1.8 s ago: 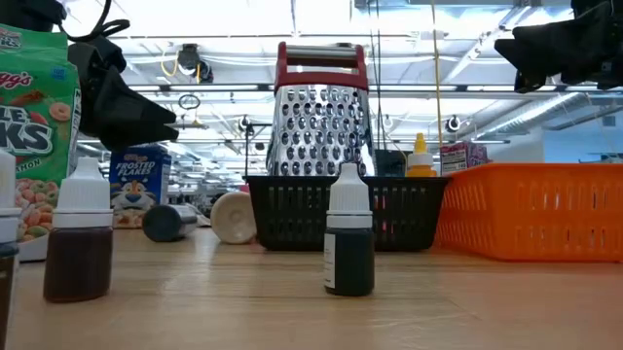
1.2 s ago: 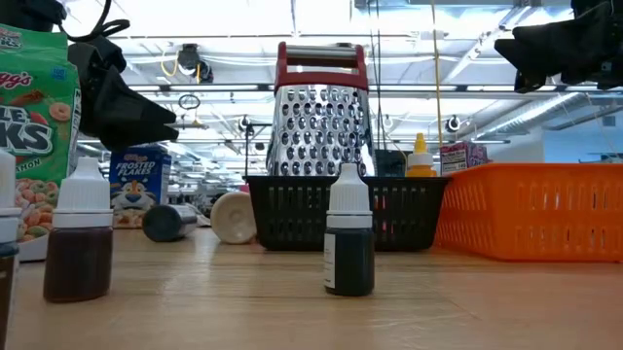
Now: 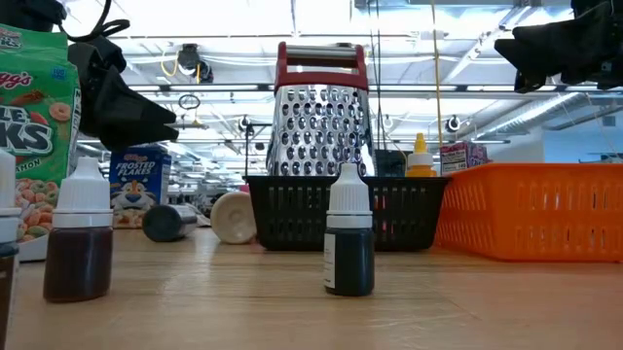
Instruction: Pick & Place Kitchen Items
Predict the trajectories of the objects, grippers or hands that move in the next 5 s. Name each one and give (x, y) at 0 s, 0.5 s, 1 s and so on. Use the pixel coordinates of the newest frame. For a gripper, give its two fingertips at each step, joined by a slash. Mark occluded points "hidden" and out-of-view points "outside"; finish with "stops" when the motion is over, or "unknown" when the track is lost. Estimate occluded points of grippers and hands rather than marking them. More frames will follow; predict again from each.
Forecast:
robot's left gripper: (180, 133)/(176, 118) (180, 133)/(176, 118) (180, 133)/(176, 118) (180, 132)/(176, 118) (181, 129)/(176, 121) (184, 113)/(180, 100) stops
robot's right gripper: (511, 46)/(496, 55) (511, 47)/(496, 56) (511, 45)/(496, 55) (481, 46)/(479, 51) (461, 62)/(468, 61) (455, 99)/(463, 98) (465, 125)/(477, 124) (467, 147)/(484, 146) (465, 172)/(481, 170) stops

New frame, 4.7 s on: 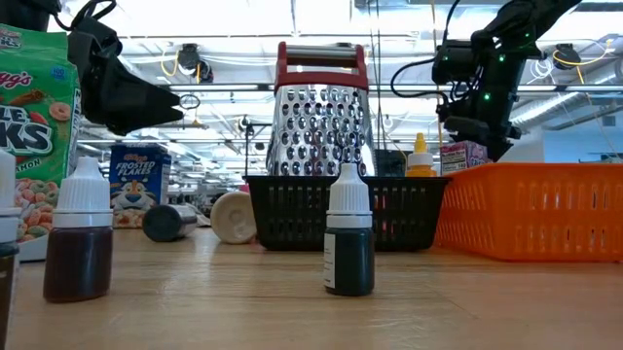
small red cereal box: hidden hidden hidden hidden hidden (442, 171) (406, 145) (379, 149) (369, 163) (370, 165) (374, 175)
robot's right gripper: (466, 174)/(481, 173) (466, 174)/(481, 173) (466, 174)/(481, 173) (469, 174)/(478, 173) (471, 174)/(476, 173) (447, 147)/(451, 148) (409, 114)/(413, 117) (380, 126)/(384, 130) (369, 140)/(374, 143) (372, 142)/(377, 144) (376, 148)/(383, 151)

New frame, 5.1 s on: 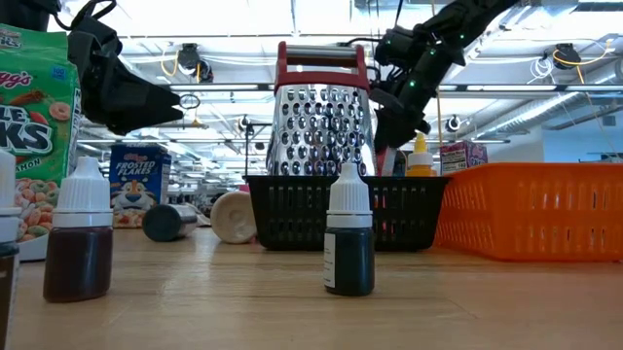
robot's right gripper: (377, 150)/(385, 153) (375, 150)/(386, 154) (389, 141)/(397, 145) (421, 95)/(418, 103) (455, 74)/(440, 85) (470, 96)/(445, 97) (474, 99)/(447, 99) (487, 129)/(458, 126) (475, 137)/(446, 132) (469, 158)/(441, 149) (463, 156)/(436, 147)

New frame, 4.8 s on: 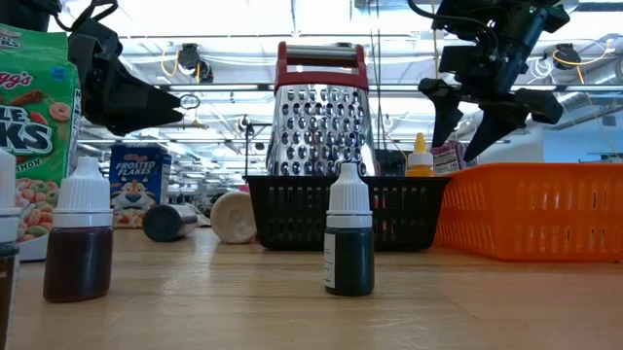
purple Raisin Bran box: (459, 184) (459, 184) (459, 185) (458, 185) (458, 185) (458, 185) (449, 176) (441, 168) (414, 128) (394, 109) (379, 132)
robot's right gripper: (465, 157)/(438, 148) (463, 157)/(437, 149) (467, 171)/(441, 162) (459, 170)/(436, 161) (458, 170)/(436, 161) (453, 168)/(440, 163) (452, 168)/(441, 163) (437, 151)/(428, 146) (408, 102)/(402, 97) (387, 86)/(383, 81) (369, 115)/(367, 109)

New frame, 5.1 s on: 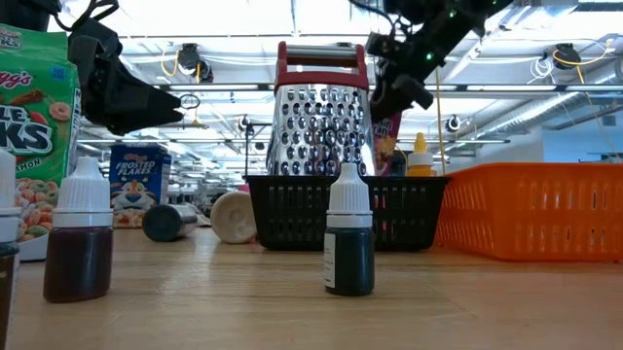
robot's right gripper: (368, 121)/(366, 116) (368, 128)/(367, 124) (365, 129)/(364, 125) (363, 127)/(362, 124) (364, 129)/(363, 124) (375, 148)/(373, 141) (388, 142)/(386, 135) (441, 111)/(437, 111) (458, 114)/(446, 122) (451, 141)/(439, 146) (444, 141)/(433, 148)

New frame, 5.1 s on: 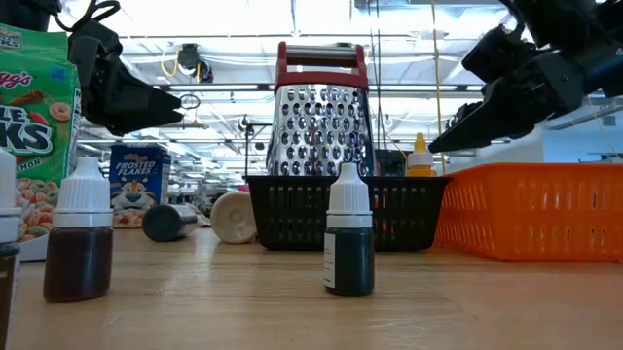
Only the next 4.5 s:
yellow squeeze bottle: (420, 189) (420, 189) (419, 189) (417, 184) (422, 161) (443, 127) (486, 131) (497, 143) (498, 157) (498, 172)
robot's right gripper: (443, 142)/(433, 148) (432, 158)/(424, 162) (418, 164)/(413, 166) (415, 164)/(413, 165) (415, 133)/(413, 136) (440, 90)/(435, 98) (483, 95)/(473, 105) (492, 109)/(481, 117) (493, 122)/(481, 131) (495, 125)/(480, 134)

